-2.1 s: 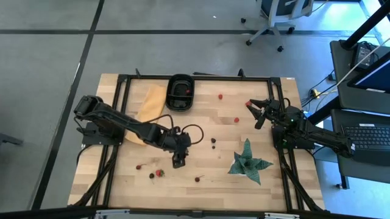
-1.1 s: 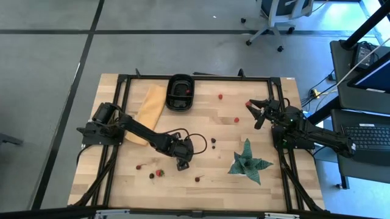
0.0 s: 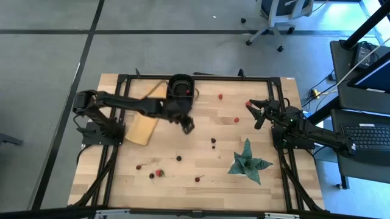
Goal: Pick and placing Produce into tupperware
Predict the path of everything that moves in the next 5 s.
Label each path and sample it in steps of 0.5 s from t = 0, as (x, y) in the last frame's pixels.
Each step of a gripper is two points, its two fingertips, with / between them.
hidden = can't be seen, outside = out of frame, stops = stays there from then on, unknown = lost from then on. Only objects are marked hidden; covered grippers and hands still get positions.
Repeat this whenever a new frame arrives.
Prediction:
robot's left gripper: (189, 116)/(193, 120) (180, 88)/(184, 90) (174, 79)/(178, 81) (176, 86)/(180, 89) (176, 87)/(180, 90) (176, 88)/(180, 90) (177, 88)/(182, 92) (181, 72)/(186, 77) (161, 67)/(167, 74) (154, 80)/(159, 86) (155, 82)/(160, 87)
robot's right gripper: (247, 106)/(250, 100) (247, 106)/(250, 100) (249, 101)/(253, 97) (250, 100)/(253, 96) (250, 100)/(253, 96) (250, 100)/(253, 96) (250, 100)/(253, 96) (250, 99)/(253, 96) (253, 97)/(256, 92) (243, 92)/(250, 87) (223, 88)/(233, 83)

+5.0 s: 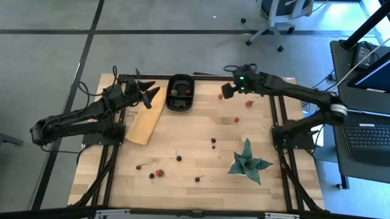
robot's right gripper: (223, 88)/(233, 83) (217, 98)/(226, 94) (214, 99)/(222, 95) (216, 99)/(223, 96) (218, 99)/(221, 97) (213, 98)/(215, 96) (195, 81)/(198, 78) (185, 80)/(187, 78) (185, 87)/(187, 84) stops

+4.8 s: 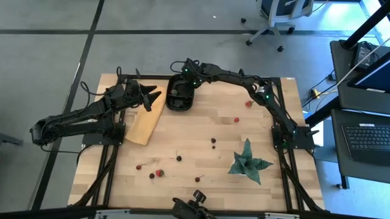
robot's right gripper: (186, 88)/(188, 86) (187, 90)/(189, 88) (187, 92)/(189, 89) (187, 91)/(189, 89) (186, 92)/(190, 88) (197, 89)/(200, 84) (225, 87)/(227, 81) (243, 97)/(246, 91) (245, 104)/(250, 96) (244, 106)/(251, 97) (244, 108)/(251, 99)

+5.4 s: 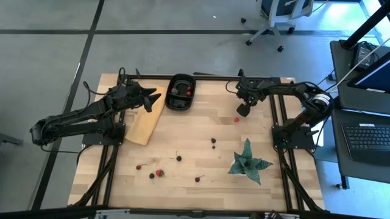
red strawberry: hidden hidden hidden hidden (210, 64) hidden hidden hidden hidden hidden (185, 88)
robot's right gripper: (245, 110)/(251, 102) (247, 108)/(250, 104) (242, 104)/(245, 100) (220, 83)/(223, 79) (194, 61)/(197, 56) (180, 72)/(183, 68) (184, 89)/(186, 85) (187, 93)/(189, 89) stops

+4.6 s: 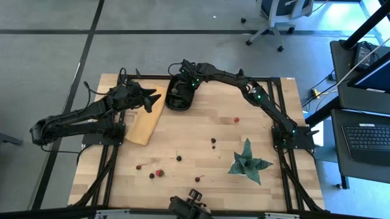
robot's right gripper: (185, 93)/(188, 88) (186, 92)/(189, 87) (201, 91)/(204, 86) (209, 93)/(212, 86) (210, 95)/(213, 89) (229, 110)/(234, 105) (233, 114)/(238, 110) (231, 115)/(236, 110) (230, 117)/(238, 110) (232, 121)/(240, 114) (232, 124)/(240, 117)

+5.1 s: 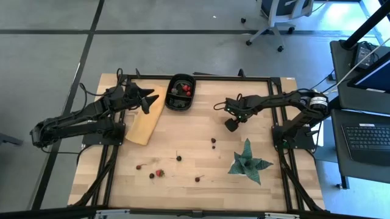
robot's right gripper: (233, 126)/(241, 119) (232, 125)/(239, 119) (233, 124)/(238, 120) (234, 123)/(237, 121) (218, 112)/(221, 109) (192, 75)/(194, 72) (179, 82)/(181, 79) (184, 91)/(186, 88) (187, 90)/(190, 88) stops

